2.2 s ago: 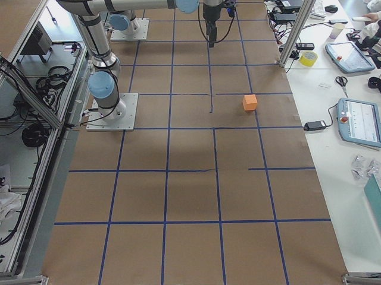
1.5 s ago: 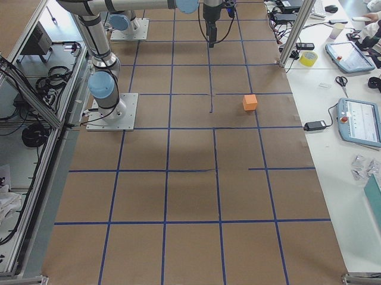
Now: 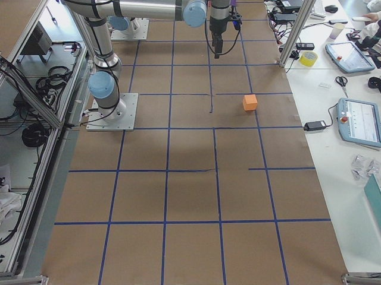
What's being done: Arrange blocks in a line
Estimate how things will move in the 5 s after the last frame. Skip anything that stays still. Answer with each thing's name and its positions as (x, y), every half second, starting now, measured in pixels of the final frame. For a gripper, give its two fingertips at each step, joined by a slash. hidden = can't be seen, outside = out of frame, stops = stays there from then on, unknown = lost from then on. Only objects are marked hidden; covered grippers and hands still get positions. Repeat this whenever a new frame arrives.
orange cube: (250, 103) (250, 103) (250, 103) (250, 103) (250, 103) (250, 103) (251, 102) (253, 91) (247, 79) (240, 69) (232, 58)
robot's right gripper: (214, 47)/(217, 58) (230, 61)/(234, 72) (245, 80)/(250, 91) (251, 93)/(255, 104) (252, 94)/(257, 105) (251, 96)/(256, 108) (251, 100)/(254, 108) (254, 89)/(257, 97) (248, 66)/(250, 73) (238, 55)/(239, 61) (233, 53)/(233, 60)

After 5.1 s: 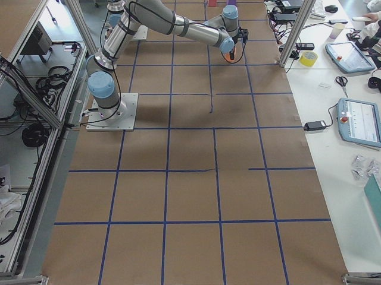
orange cube: (230, 55) (230, 55) (230, 56) (230, 56) (230, 56) (230, 56) (230, 55) (229, 55) (230, 50) (236, 32) (235, 14)
robot's left gripper: outside outside outside/(218, 6) (228, 22)/(230, 29) (235, 41)/(238, 49) (234, 48)/(236, 57) (232, 50)/(234, 59) (231, 51)/(232, 59) (232, 50)/(233, 56) (237, 34)/(239, 39) (235, 10)/(237, 14)
robot's right gripper: (232, 53)/(232, 59) (231, 48)/(231, 58) (231, 39)/(232, 49) (225, 36)/(227, 47) (211, 33)/(213, 44) (210, 34)/(211, 45) (208, 33)/(211, 44) (208, 36)/(211, 47) (203, 35)/(206, 47) stops

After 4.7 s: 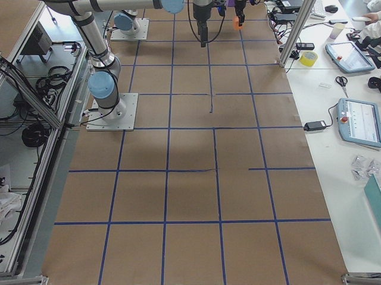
orange cube: (238, 23) (233, 7) hidden hidden hidden hidden hidden hidden hidden hidden hidden
robot's left gripper: (238, 22)/(240, 27) (232, 3)/(234, 7) outside outside outside outside/(226, 0) (224, 2)/(225, 5) stops

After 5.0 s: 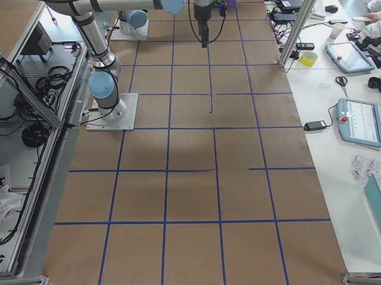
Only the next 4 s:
robot's left gripper: (224, 2)/(224, 6) outside/(223, 5) outside outside outside outside outside outside outside

